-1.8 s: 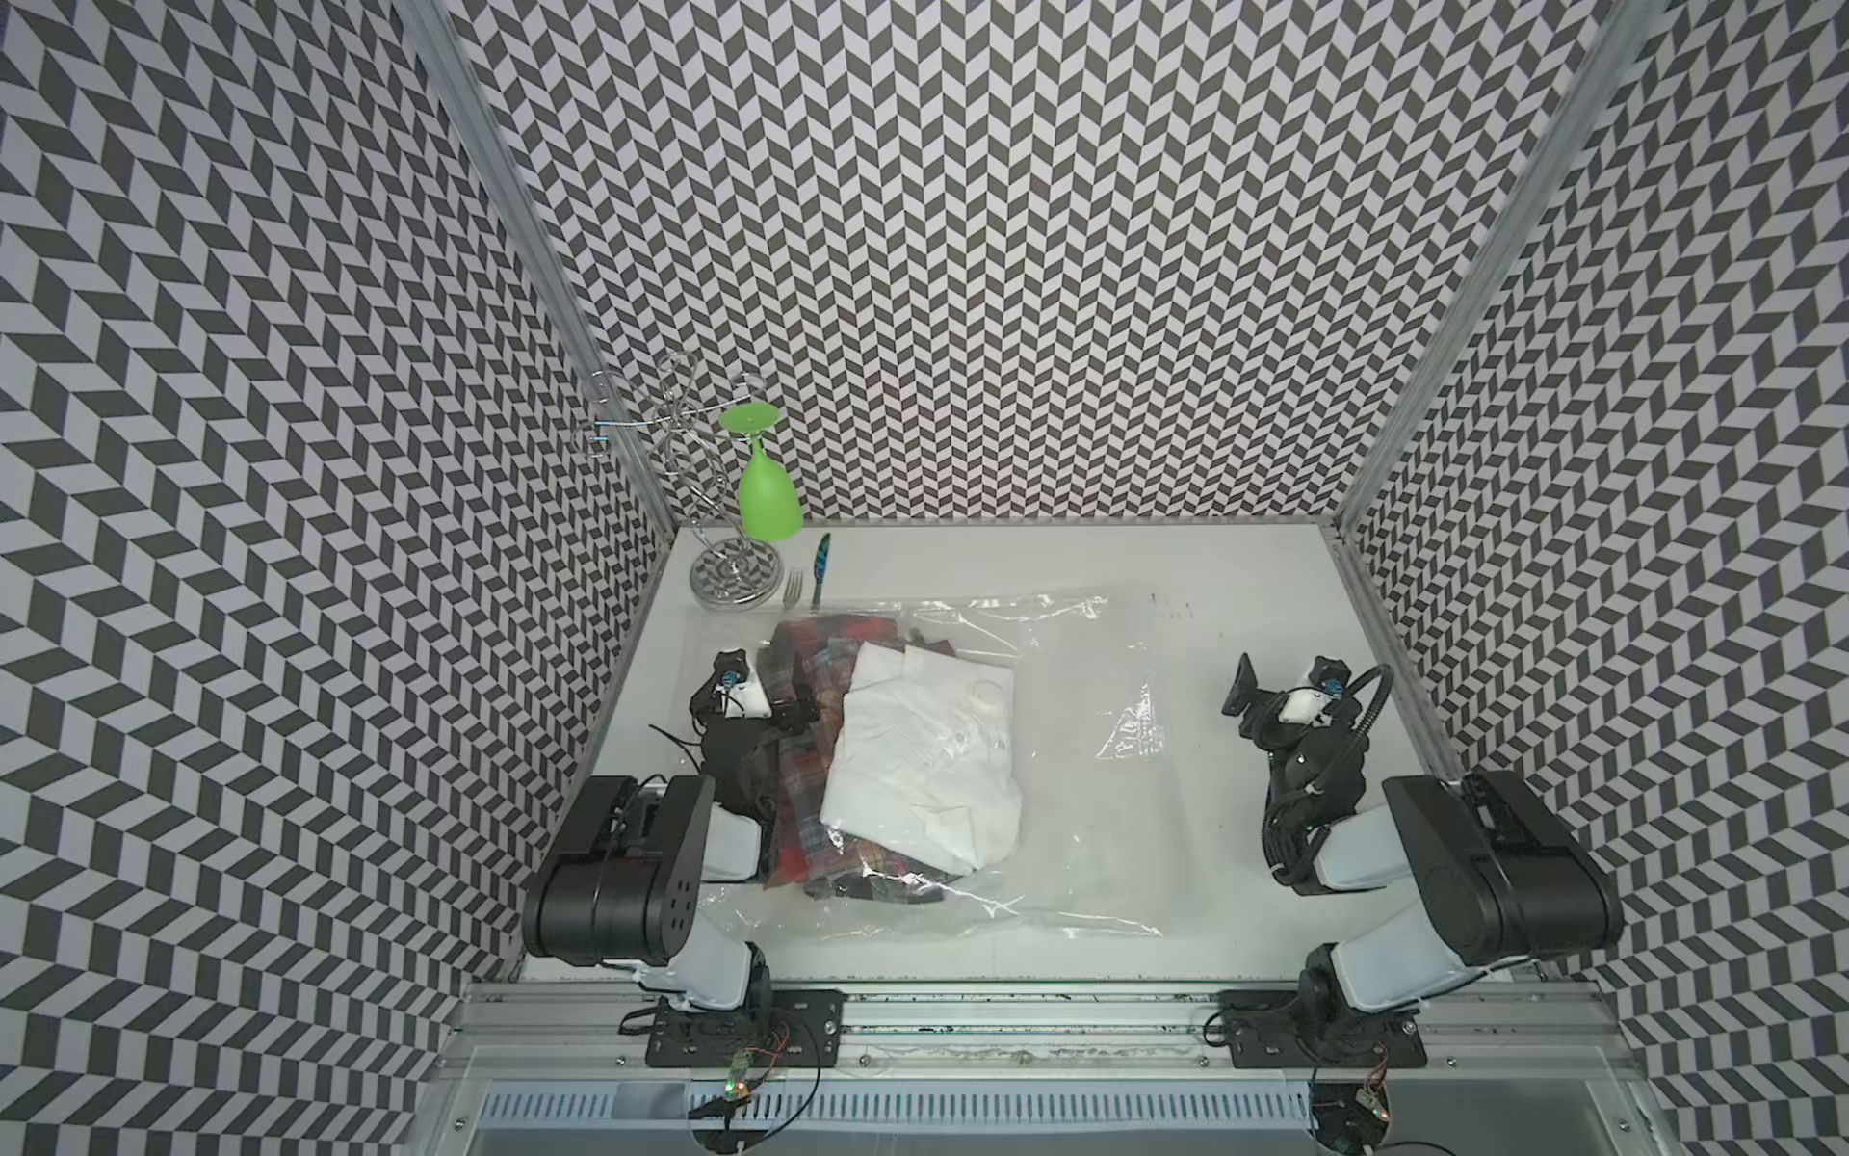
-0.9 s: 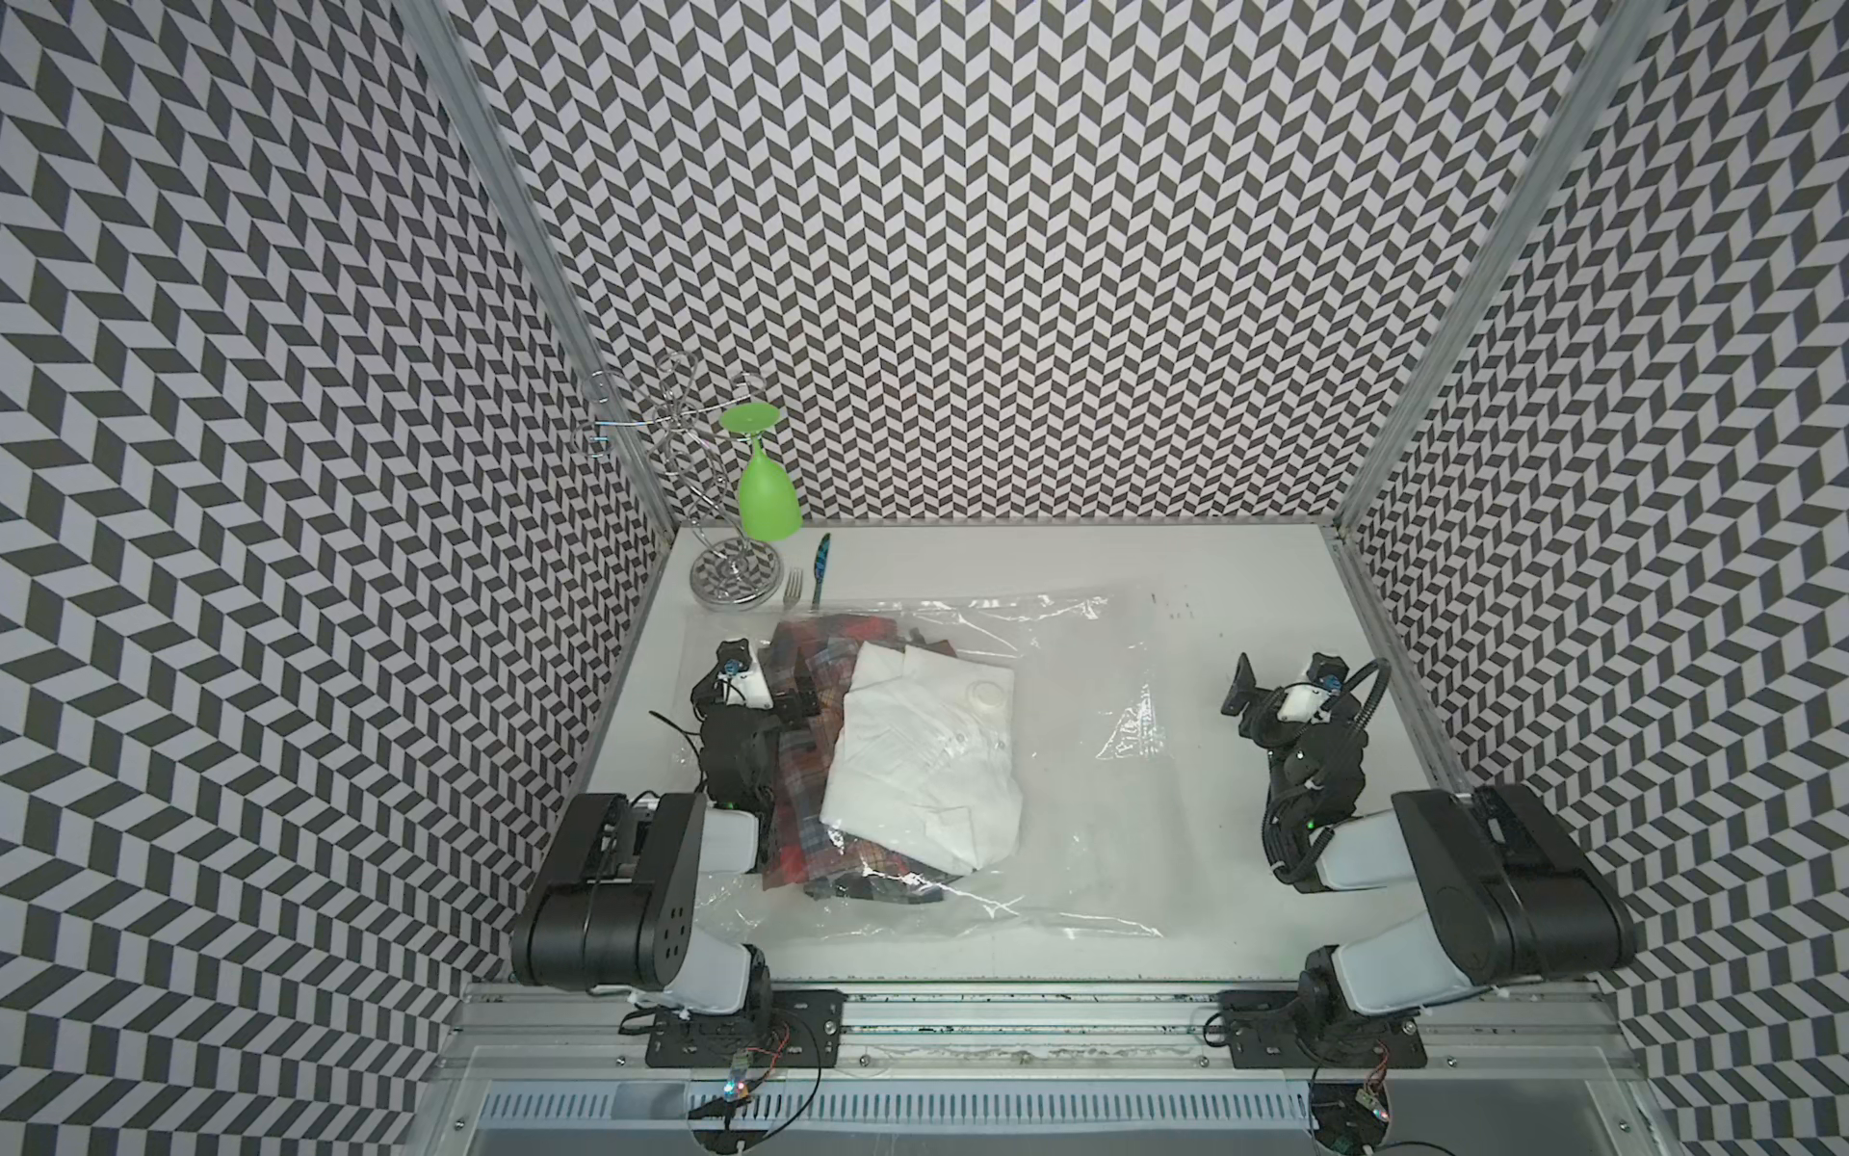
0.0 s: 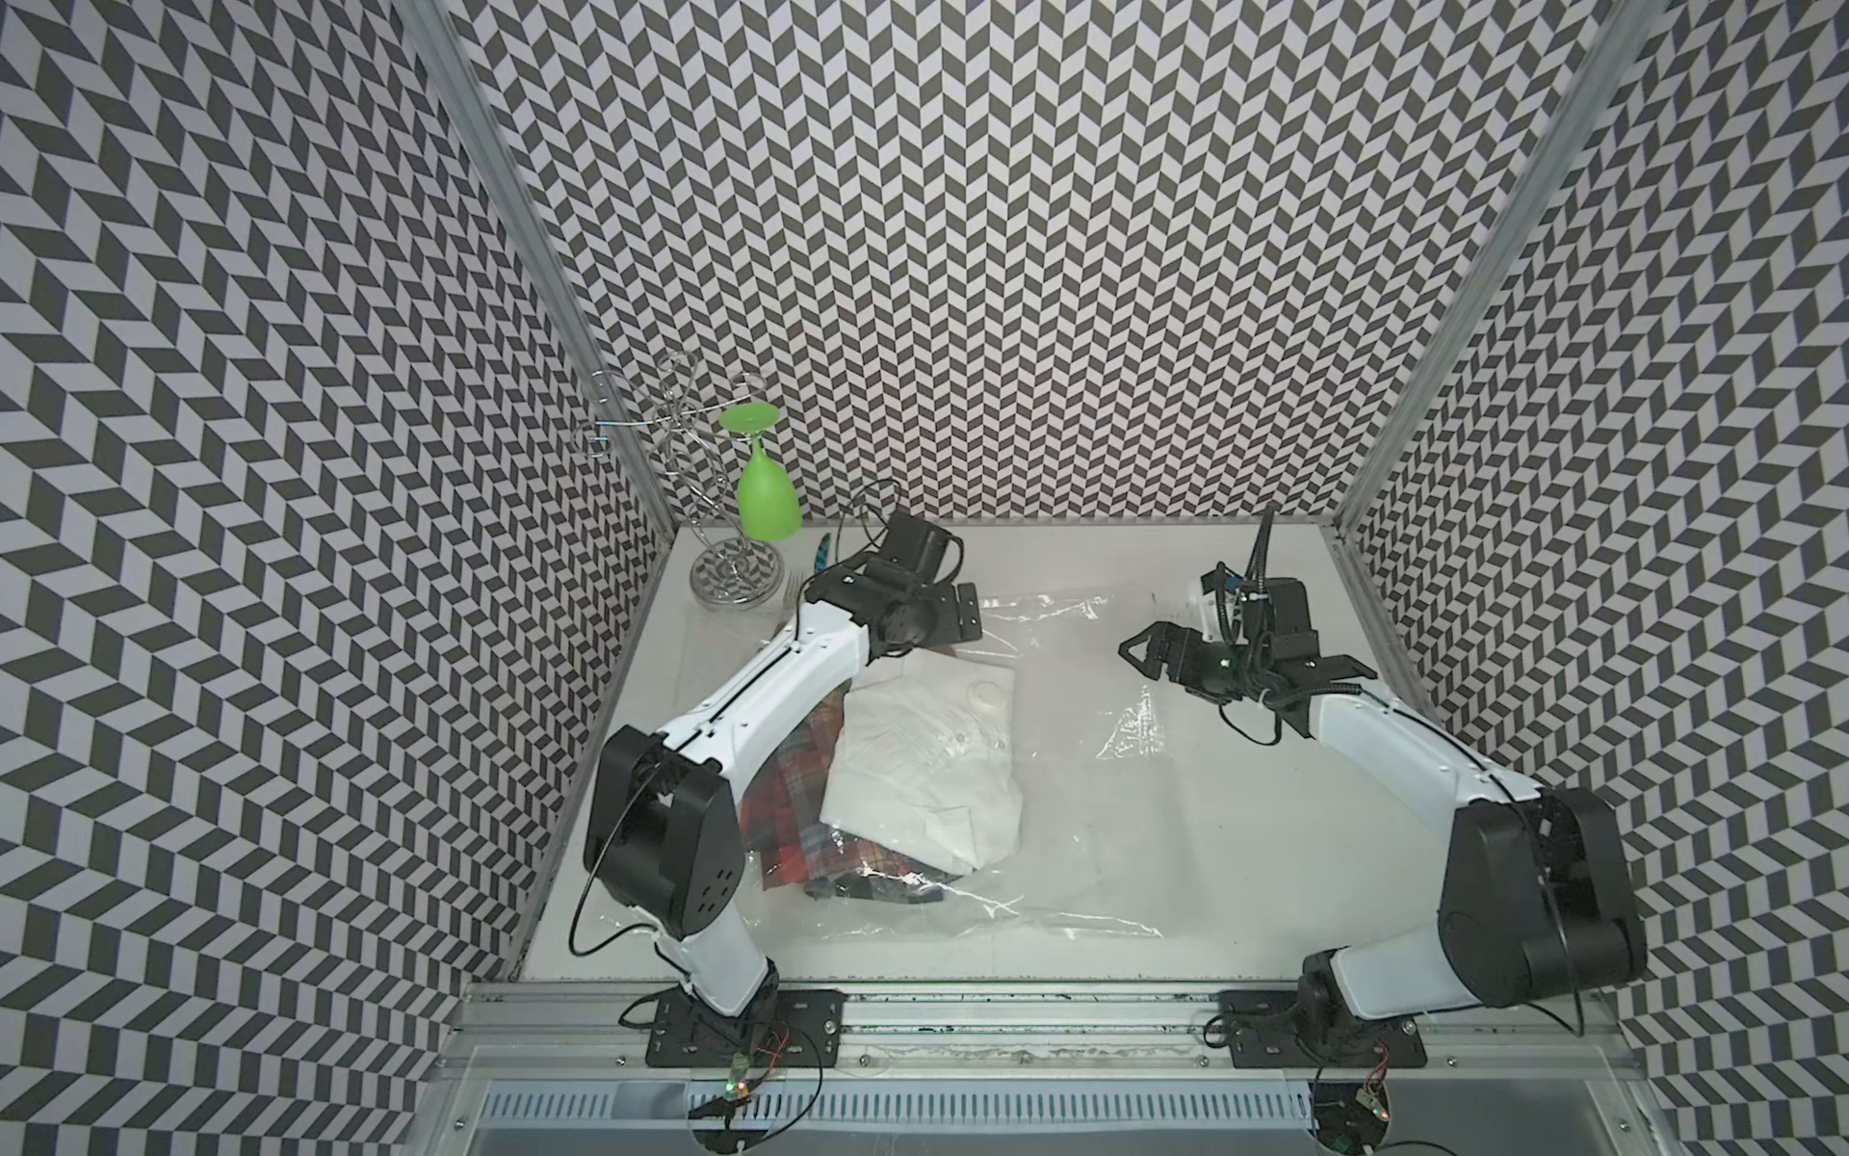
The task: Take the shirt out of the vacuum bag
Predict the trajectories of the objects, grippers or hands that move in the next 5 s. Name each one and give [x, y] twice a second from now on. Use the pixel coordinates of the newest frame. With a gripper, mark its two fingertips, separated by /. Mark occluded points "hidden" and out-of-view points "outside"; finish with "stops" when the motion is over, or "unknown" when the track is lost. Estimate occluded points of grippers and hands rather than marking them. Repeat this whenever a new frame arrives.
robot's left gripper: [901, 626]/[970, 613] [960, 684]/[1028, 683] [948, 732]/[979, 732] [942, 735]/[968, 734] [940, 739]/[966, 738] [945, 737]/[975, 736] [1027, 657]/[1068, 652] [1084, 685]/[1130, 683] [1087, 709]/[1117, 714] [1104, 700]/[1105, 700] [1094, 682]/[1094, 682]
robot's right gripper: [1122, 648]/[1166, 668] [1143, 696]/[1179, 720] [1158, 715]/[1165, 721] [1158, 738]/[1159, 739] [1153, 731]/[1154, 732] [1126, 722]/[1127, 723] [1126, 743]/[1128, 745] [1113, 755]/[1115, 757] [1105, 757]/[1107, 759] [1096, 732]/[1104, 739] [1080, 697]/[1088, 707]

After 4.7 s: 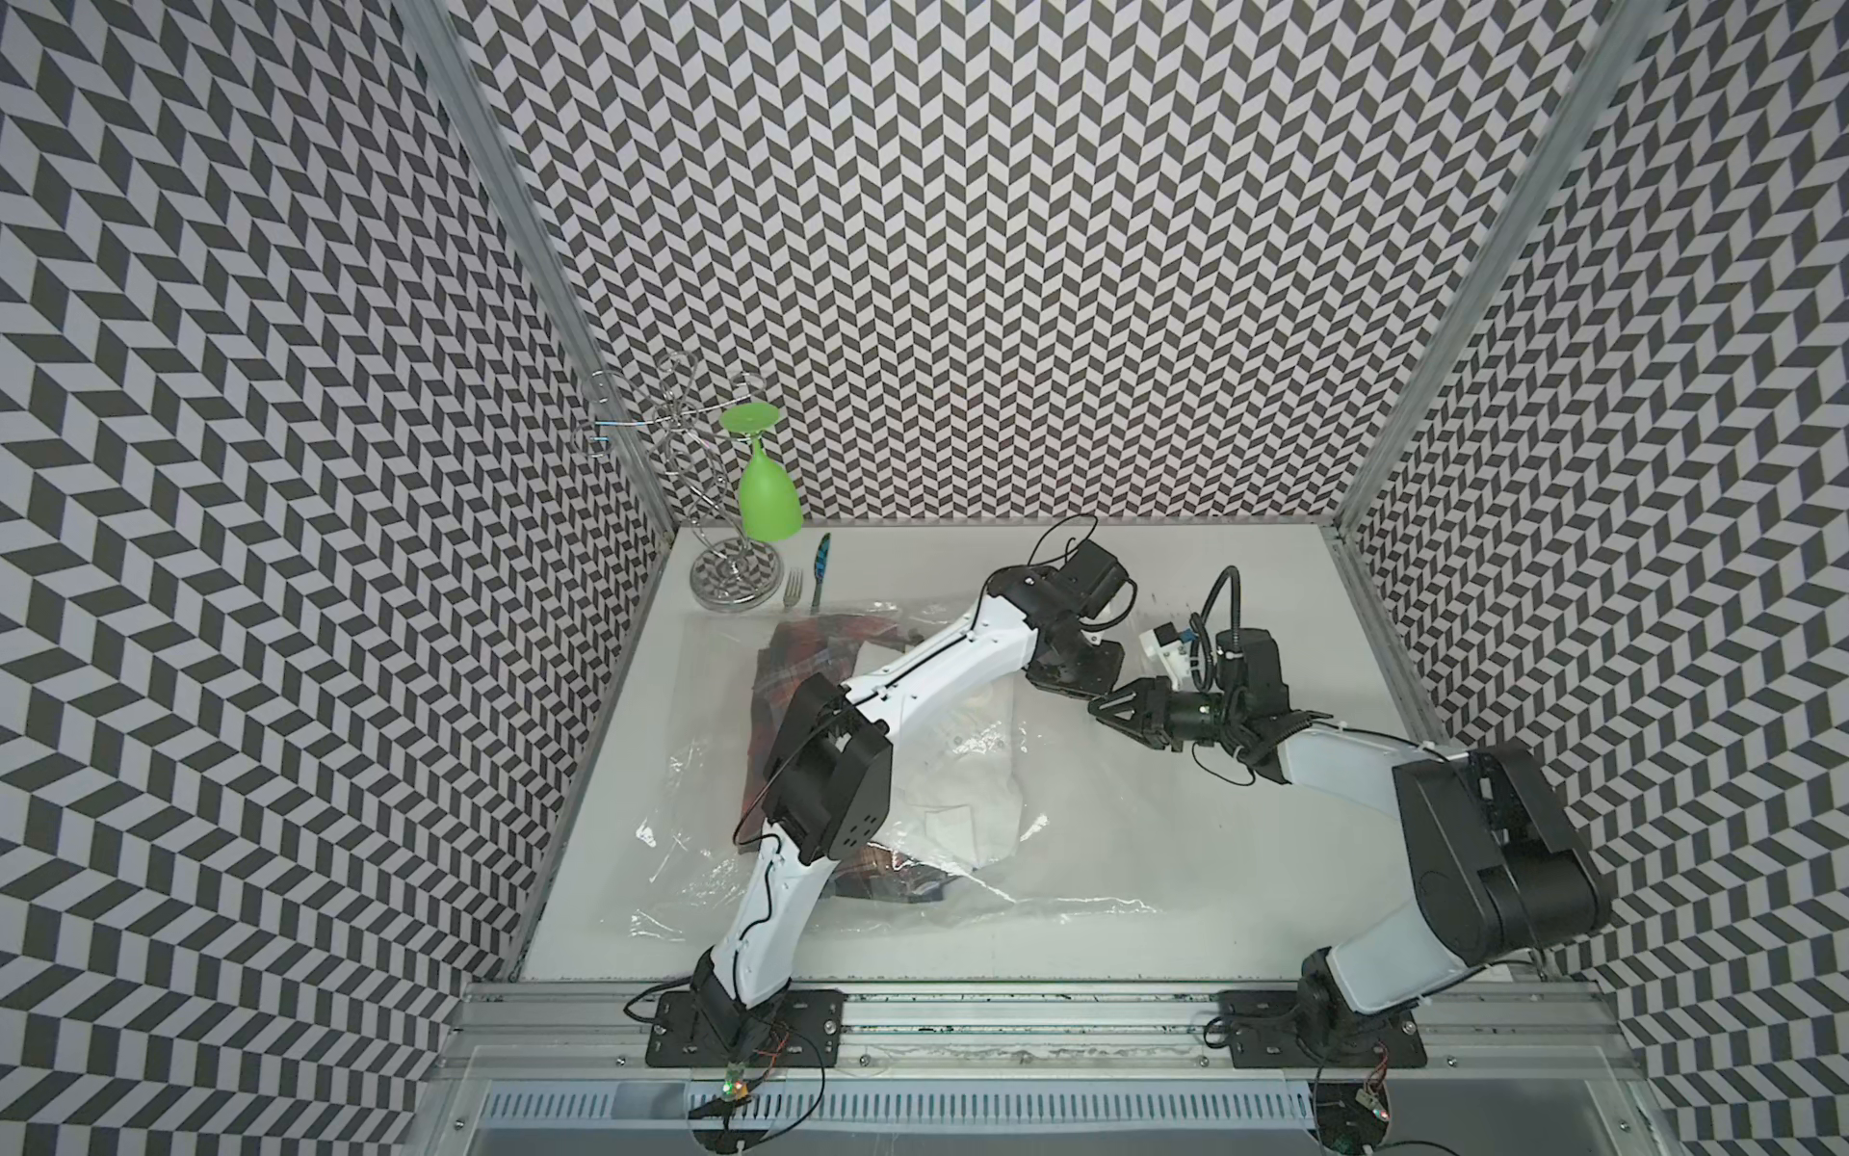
robot's left gripper: [1102, 691]/[1103, 691] [1096, 681]/[1096, 681] [1126, 649]/[1127, 649] stops
robot's right gripper: [1088, 707]/[1097, 716] [1084, 698]/[1094, 709] [1114, 706]/[1132, 718] [1092, 679]/[1106, 691] [1084, 688]/[1096, 700] [1066, 717]/[1077, 727] [1045, 716]/[1056, 725] [1023, 718]/[1035, 727] [1010, 714]/[1023, 723] stops

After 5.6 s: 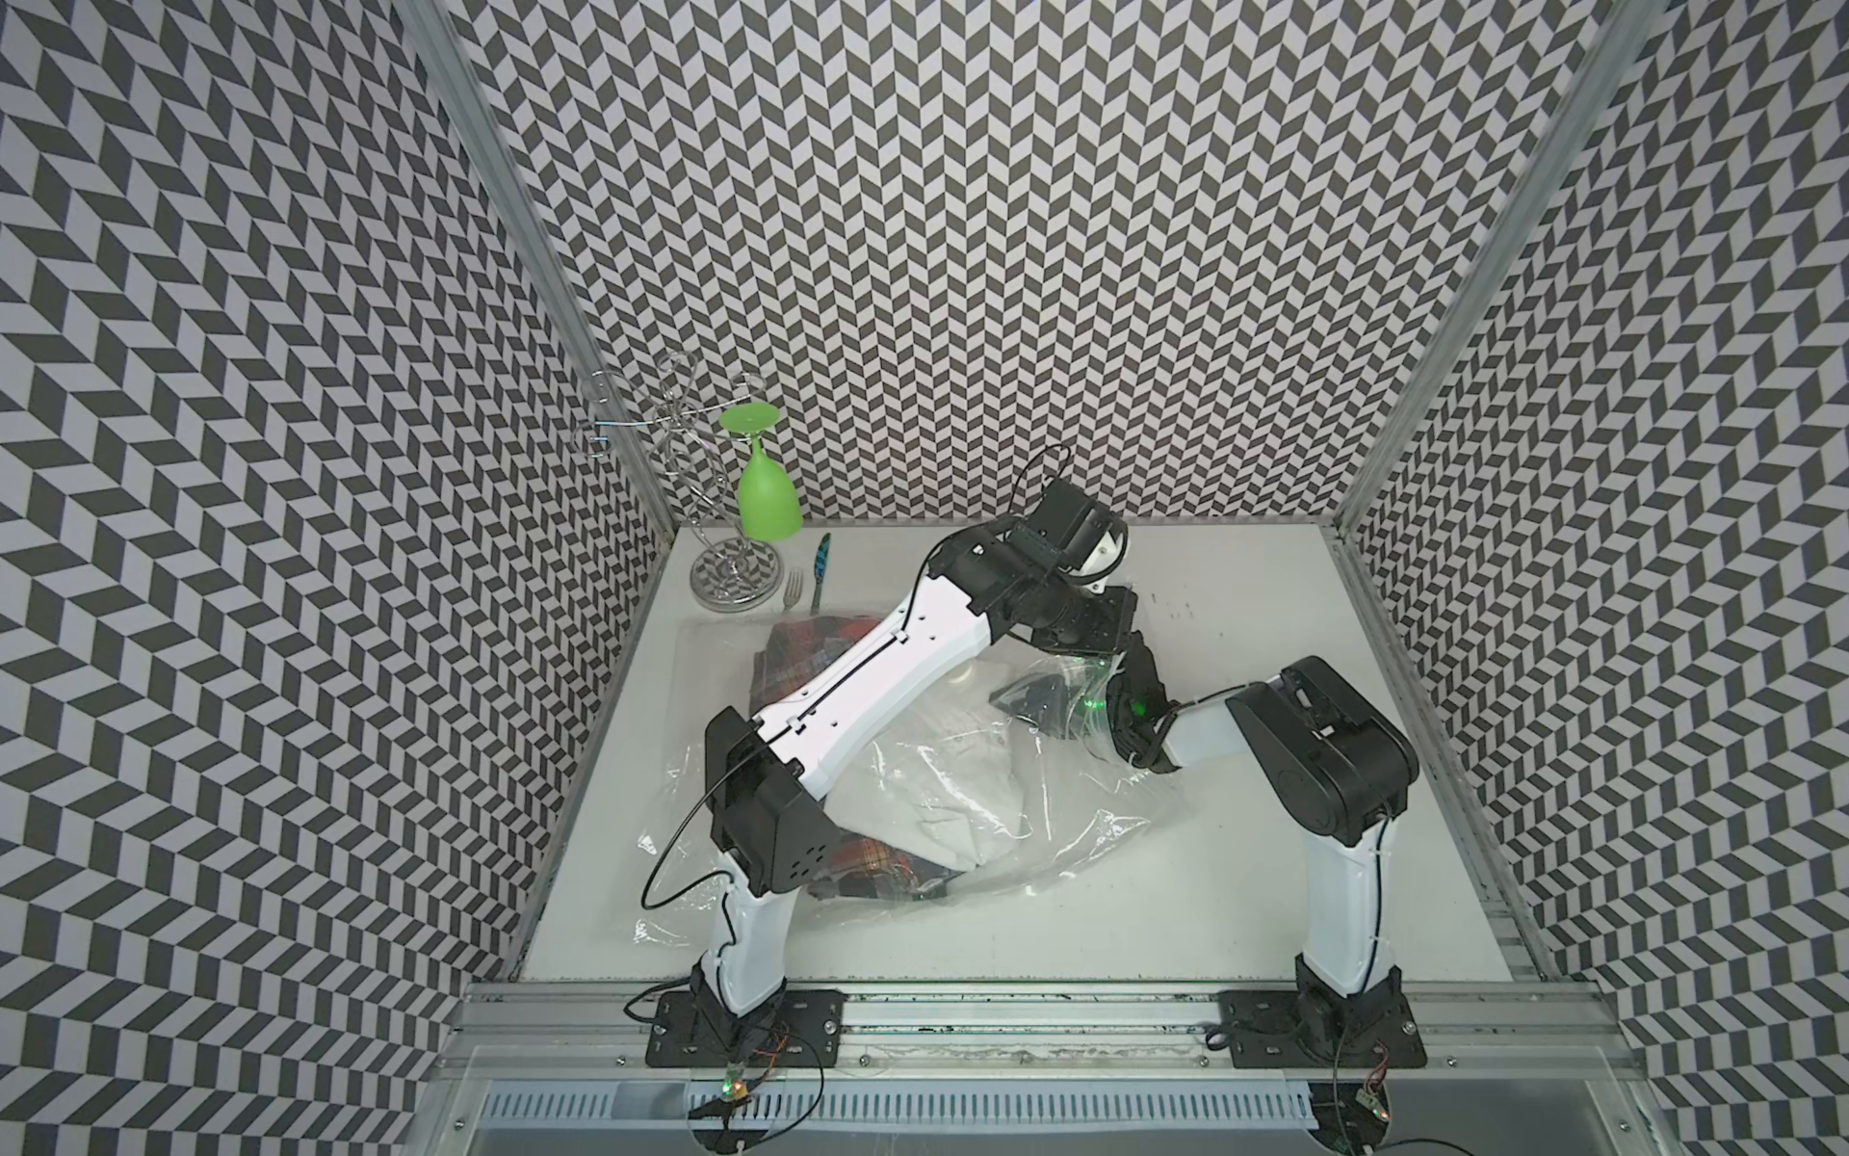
white folded shirt: [924, 757] [924, 757] [928, 759] [933, 763] [951, 769] [979, 777] [1022, 781] [1059, 773] [1111, 755] [1179, 743] [1242, 733]
robot's left gripper: [1133, 643]/[1133, 643] [1124, 644]/[1125, 644] [1102, 647]/[1103, 647] [1090, 641]/[1090, 641] [1076, 655]/[1077, 655] [1087, 663]/[1097, 662] [1018, 672]/[1078, 659] [930, 699]/[990, 679] [898, 713]/[957, 692] [881, 706]/[939, 684] [871, 704]/[929, 683]
robot's right gripper: [991, 697]/[1007, 708] [986, 691]/[991, 695] [989, 694]/[990, 695] [1001, 694]/[1002, 694] [1023, 698]/[1024, 699] [1060, 715]/[1061, 717] [1103, 729]/[1103, 730] [1138, 723]/[1139, 724] [1189, 711]/[1190, 712] [1268, 711]/[1269, 713] [1352, 719]/[1352, 721]

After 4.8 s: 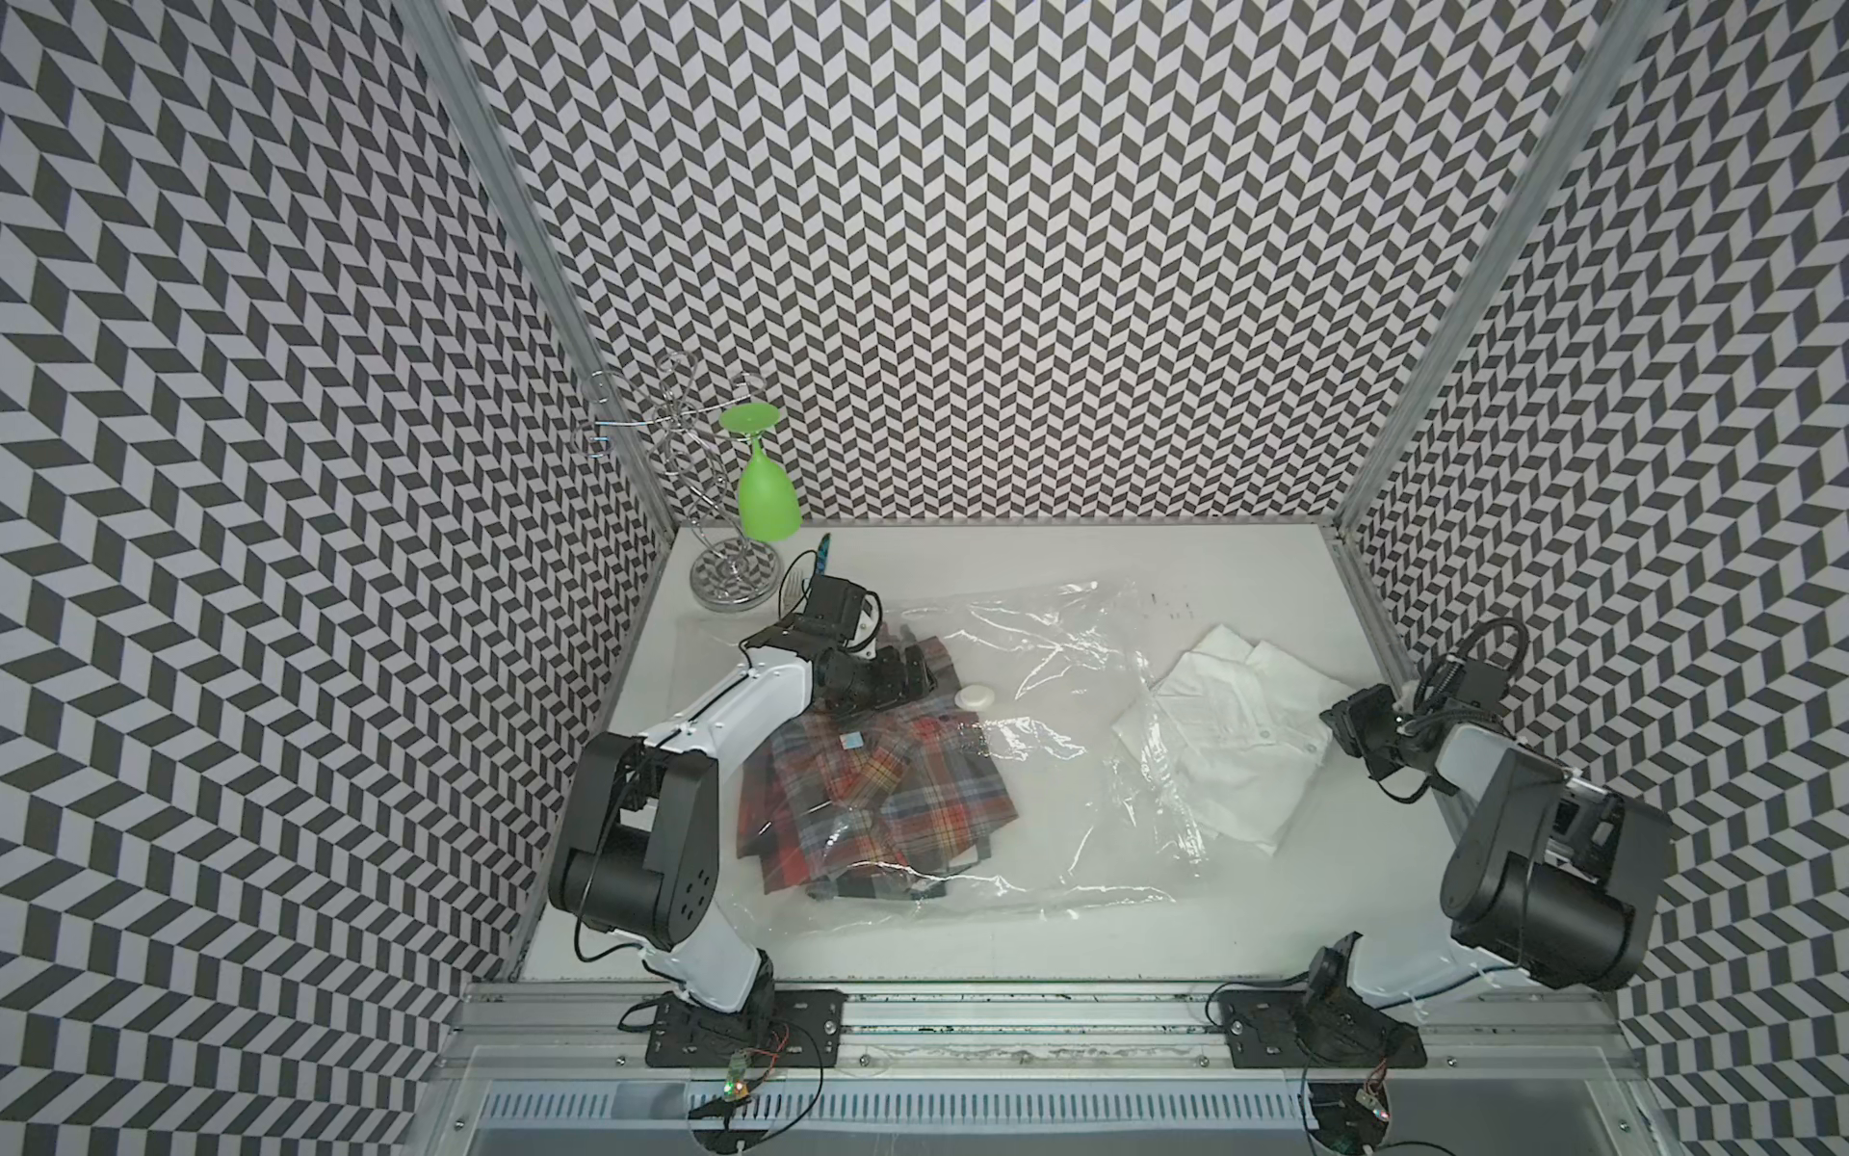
white folded shirt: [1231, 734] [1260, 731] [1260, 731] [1259, 731] [1257, 731] [1257, 699] [1265, 662] [1262, 659] [1262, 659] [1254, 642] [1238, 610]
robot's right gripper: [1325, 716]/[1326, 717] [1365, 705]/[1374, 742] [1279, 671]/[1312, 708] [1227, 744]/[1275, 767] [1220, 751]/[1271, 764] [1217, 704]/[1261, 724] [1207, 642]/[1236, 678] [1299, 579]/[1349, 603] [1218, 653]/[1270, 656] [1209, 668]/[1260, 672] [1195, 626]/[1243, 632]

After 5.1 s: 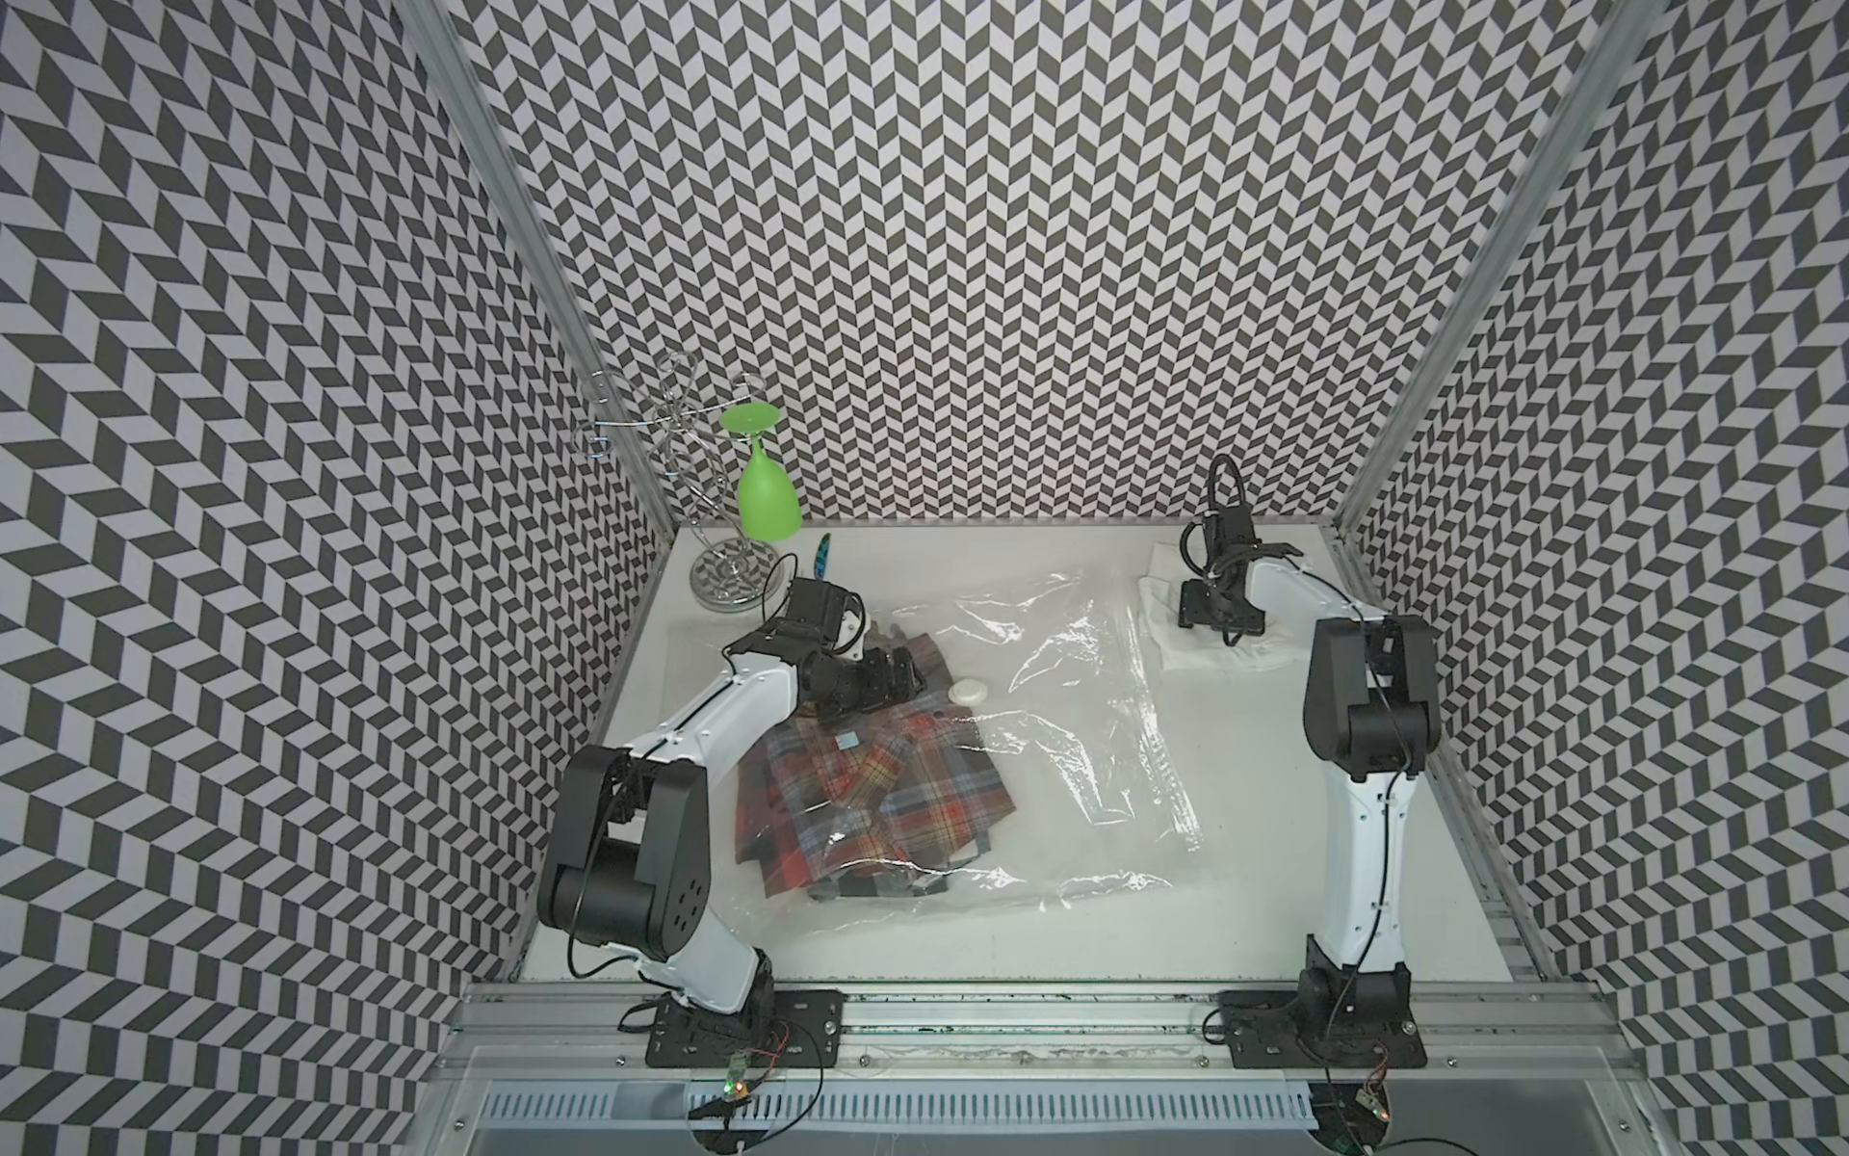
robot's left gripper: [866, 704]/[923, 683] [874, 707]/[931, 686] [925, 662]/[985, 642] [992, 656]/[1053, 640] [1034, 653]/[1097, 642] [1079, 672]/[1147, 668] [1077, 696]/[1137, 700] [1108, 693]/[1109, 693] [1112, 688]/[1113, 689] [1123, 680]/[1124, 680] [1135, 674]/[1136, 674]
robot's right gripper: [1193, 618]/[1239, 623] [1186, 596]/[1232, 602] [1200, 595]/[1242, 612] [1167, 717]/[1174, 725] [1152, 730]/[1155, 735] [1122, 736]/[1127, 739] [1112, 750]/[1116, 753] [1106, 750]/[1116, 756] [1098, 709]/[1107, 720] [1065, 707]/[1072, 718] [1050, 720]/[1059, 732]

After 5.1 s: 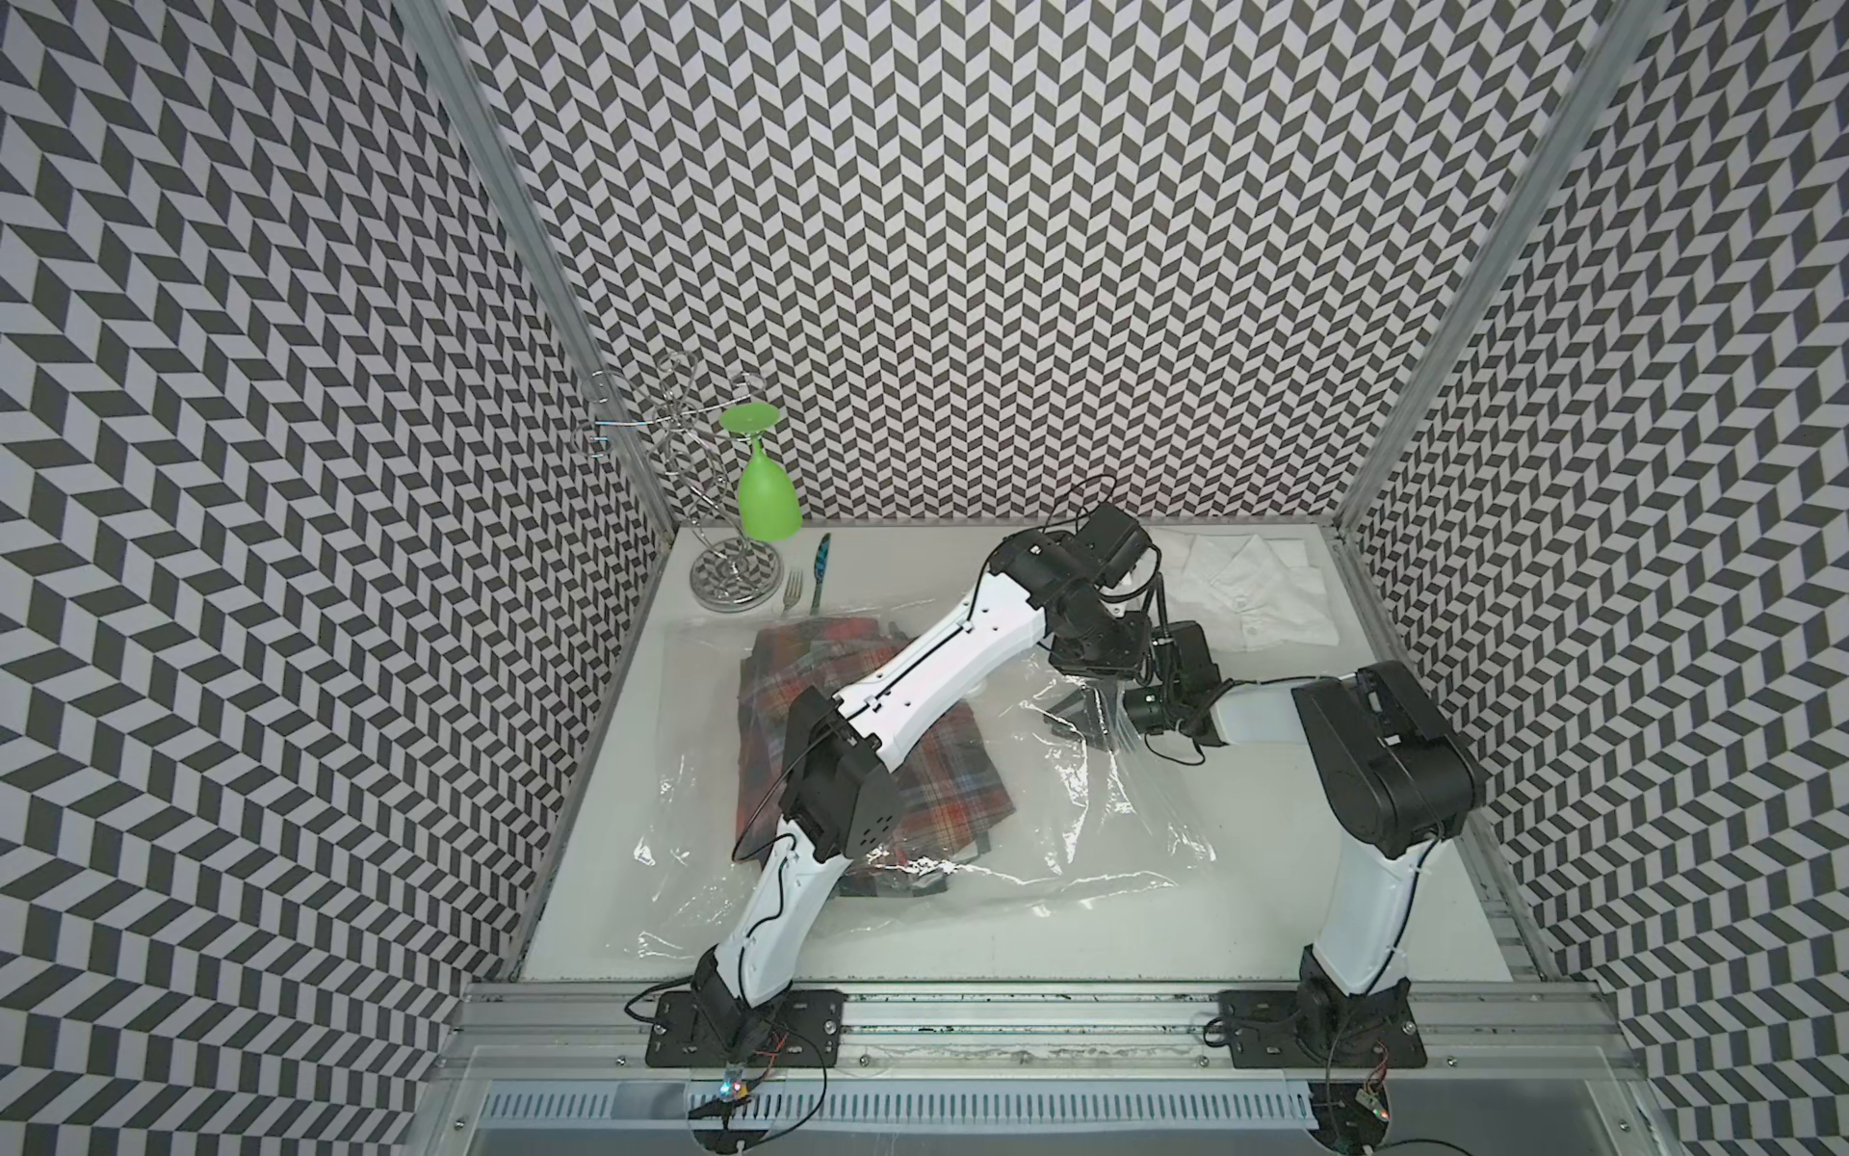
clear plastic vacuum bag: [916, 763] [916, 763] [913, 763] [912, 763] [911, 763] [913, 763] [930, 769] [951, 775] [969, 777] [988, 780] [997, 775]
grey and orange plaid shirt: [878, 763] [878, 763] [878, 763] [878, 763] [879, 763] [881, 763] [907, 769] [933, 772] [962, 775] [991, 777] [994, 777]
red and black plaid shirt: [838, 757] [838, 757] [838, 757] [838, 757] [838, 757] [841, 757] [861, 760] [881, 766] [900, 769] [919, 772] [922, 772]
robot's left gripper: [1136, 674]/[1136, 674] [1136, 673]/[1137, 673] [1126, 677]/[1126, 677] [1102, 673]/[1103, 673] [1099, 675]/[1100, 675] [1106, 660]/[1107, 660] [1117, 657]/[1118, 657] [1107, 663]/[1108, 663] [1080, 656]/[1080, 656] [1062, 646]/[1063, 646] [1009, 617]/[1076, 604]
robot's right gripper: [1044, 718]/[1052, 730] [1014, 744]/[1021, 756] [999, 754]/[1006, 766] [976, 759]/[985, 769] [978, 766]/[978, 767] [979, 755]/[979, 755] [1011, 747]/[1011, 748] [1034, 754]/[1035, 754] [1068, 731]/[1068, 731] [1117, 776]/[1117, 777] [1117, 735]/[1135, 751]

